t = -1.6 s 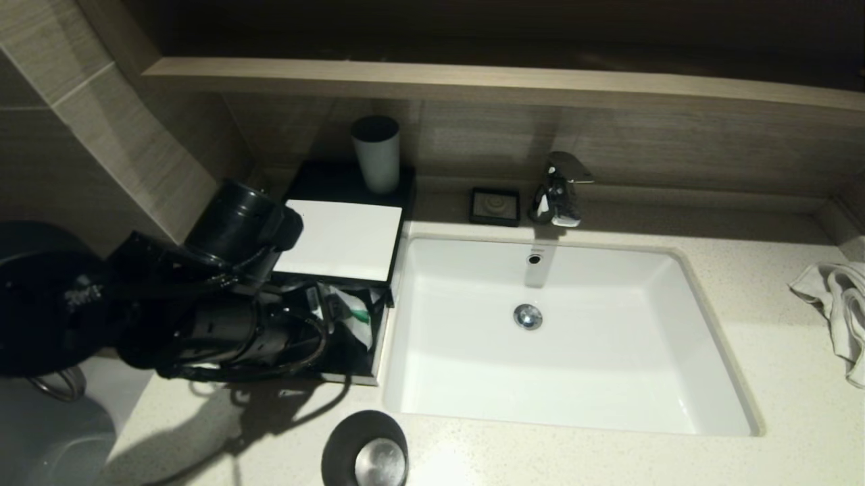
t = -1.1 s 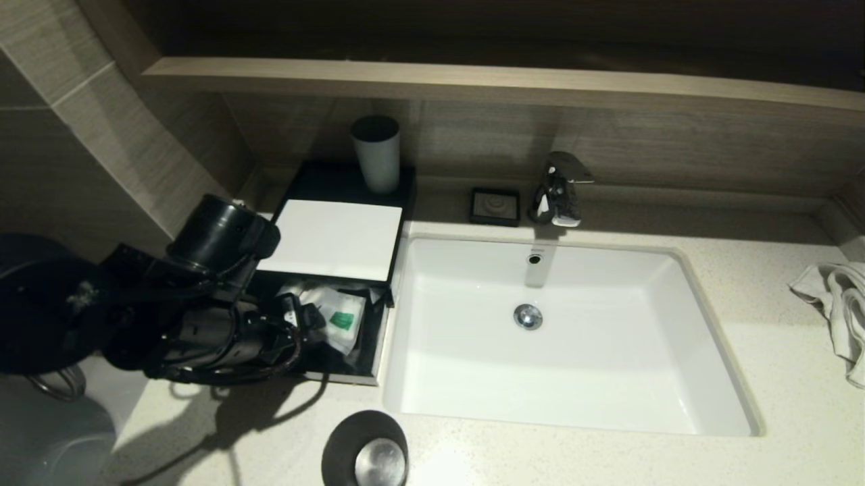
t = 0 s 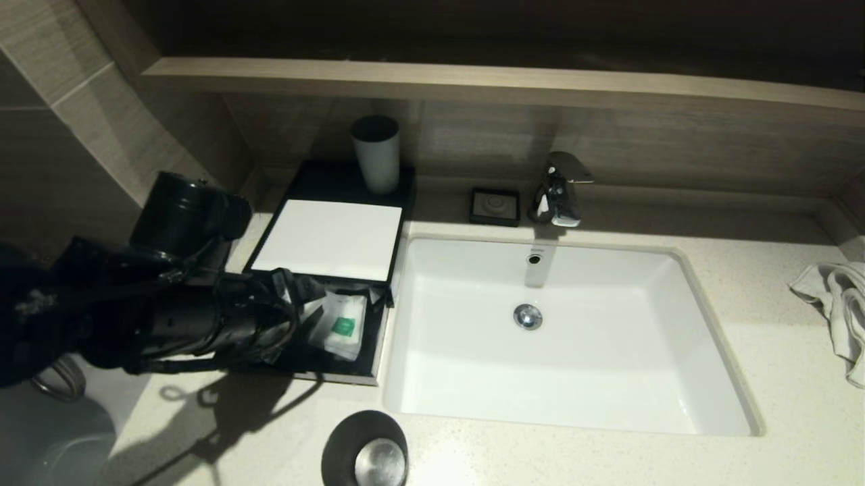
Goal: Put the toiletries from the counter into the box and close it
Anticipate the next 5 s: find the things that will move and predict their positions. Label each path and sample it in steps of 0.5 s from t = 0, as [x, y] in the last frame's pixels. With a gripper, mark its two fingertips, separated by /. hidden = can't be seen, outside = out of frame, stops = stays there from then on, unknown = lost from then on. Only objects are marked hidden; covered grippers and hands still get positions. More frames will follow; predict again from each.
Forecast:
white sachet with green label: [338, 324] [338, 324] [338, 324] [338, 324] [338, 324] [338, 324] [338, 324] [338, 322] [341, 314] [344, 304] [347, 293]
black box drawer: [304, 328] [304, 328] [304, 328] [304, 328] [304, 328] [304, 328] [304, 328] [305, 326] [308, 317] [312, 306] [316, 294]
robot's left gripper: [244, 321]/[321, 292] [206, 353]/[274, 345] [229, 386]/[231, 386] [233, 411]/[235, 411] [252, 412]/[253, 413] [268, 398]/[270, 398] [276, 389]/[278, 390] [286, 381]/[288, 381] [298, 366]/[300, 366] [305, 352]/[306, 353] [315, 336]/[317, 336]

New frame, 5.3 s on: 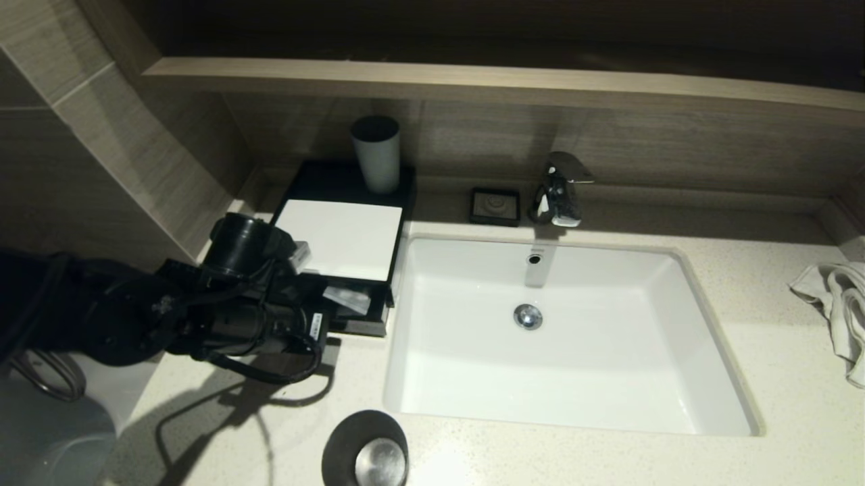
black box drawer: [318, 288] [320, 279] [323, 270] [324, 267] stops
robot's left gripper: [317, 332]/[319, 332] [322, 317]/[324, 317] [325, 307]/[327, 307] [327, 303]/[328, 303] [330, 295]/[331, 295] [330, 290]/[332, 290] [329, 288]/[330, 288] [320, 297]/[322, 297] [309, 302]/[311, 302] [289, 302]/[291, 302] [249, 306]/[251, 306]

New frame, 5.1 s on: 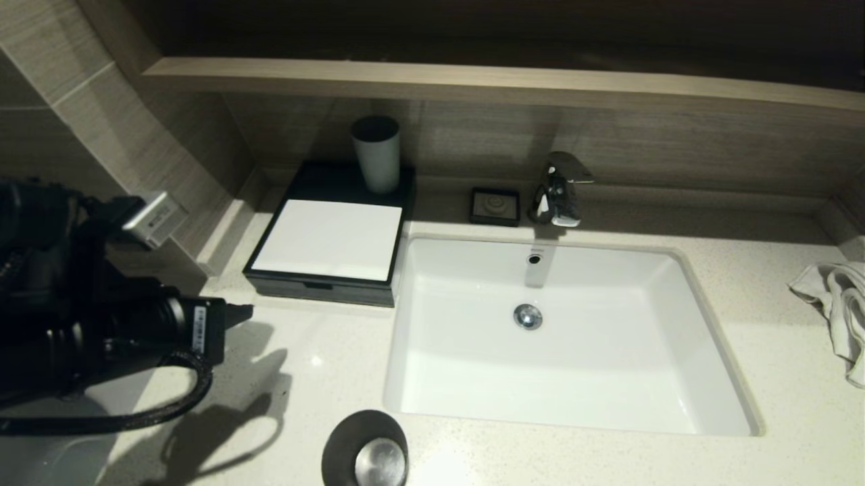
robot's left gripper: [243, 309]/[245, 309] [228, 335]/[230, 336] [265, 370]/[267, 371] [277, 393]/[311, 422] [271, 422]/outside [270, 412]/outside [282, 412]/outside [292, 415]/outside [297, 419]/outside [303, 422]/outside [305, 426]/[350, 481]

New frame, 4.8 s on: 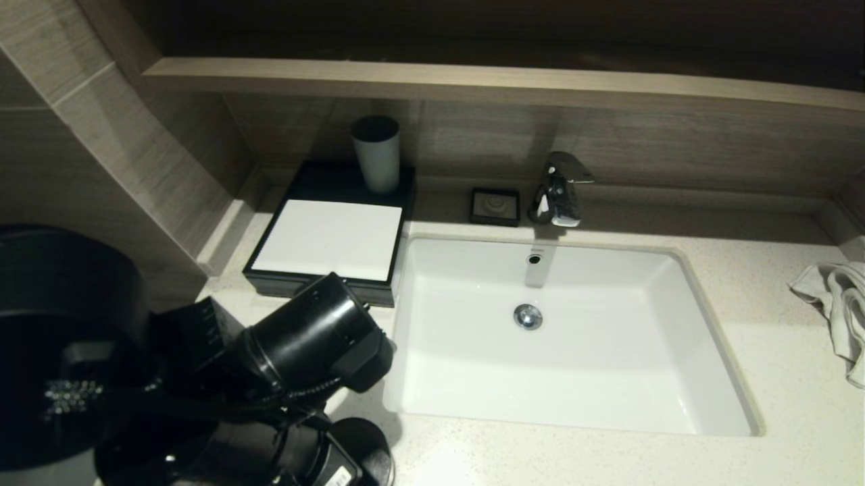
dark grey cup: [353, 459] [357, 463] [349, 456] [315, 405] [303, 317] [308, 261] [313, 231] [308, 218] [285, 240] [285, 294] [298, 320]
robot's left gripper: [297, 417]/outside [316, 442]/[335, 466] [319, 430]/[321, 433] [277, 378]/[280, 380] [262, 298]/[265, 299] [267, 250]/[270, 251] [278, 230]/[280, 230] [271, 218]/[274, 217] [244, 223]/[247, 222] [242, 298]/[245, 298] [261, 319]/[264, 319]

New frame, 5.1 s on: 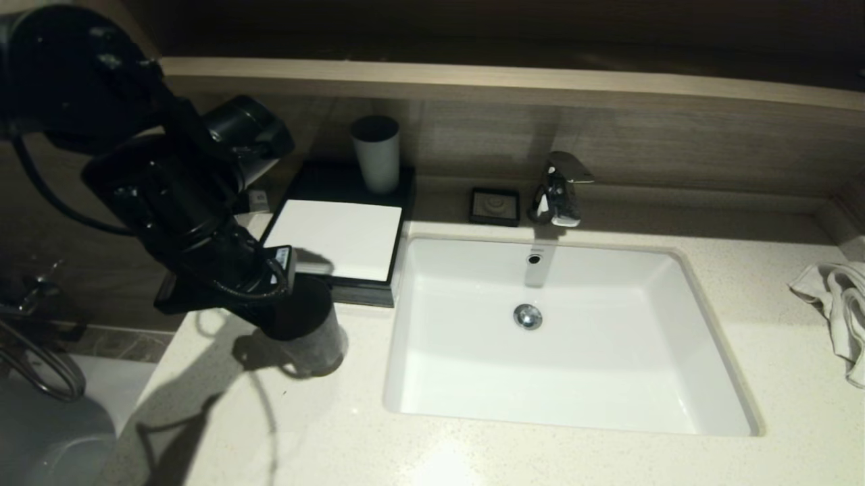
dark grey cup: [300, 323] [307, 315] [310, 309] stops
robot's left gripper: [263, 320]/[265, 319] [270, 312]/[272, 312] [276, 304]/[278, 304] [277, 307]/[280, 306] [277, 307]/[284, 306] [253, 312]/[309, 300] [203, 287]/[288, 264] [129, 310]/[212, 297] [168, 377]/[171, 377] [189, 399]/[191, 400] [208, 424]/[210, 425]

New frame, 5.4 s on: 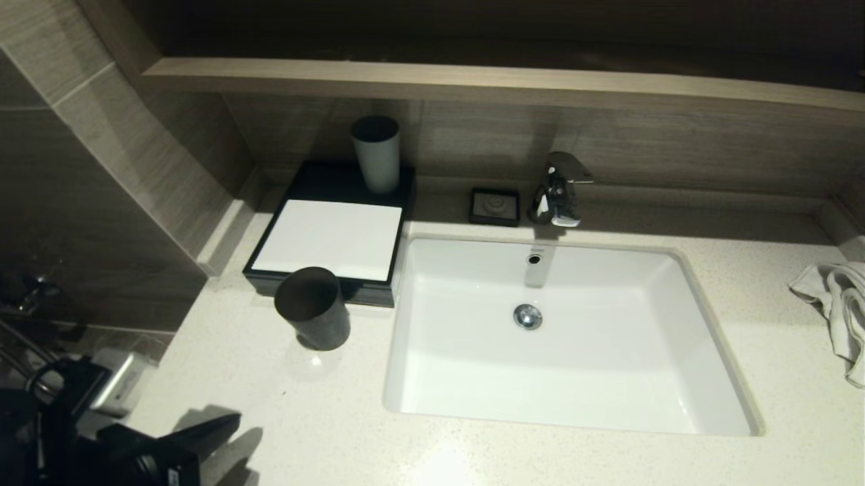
robot's left gripper: [229, 421]/[231, 422] [246, 422]/[248, 423] [265, 425]/[266, 425] [283, 408]/[285, 408] [297, 398]/[299, 399] [304, 388]/[305, 388] [291, 378]/[315, 383] [284, 362]/[334, 373] [283, 350]/[342, 369] [286, 347]/[347, 370] [288, 343]/[350, 366]

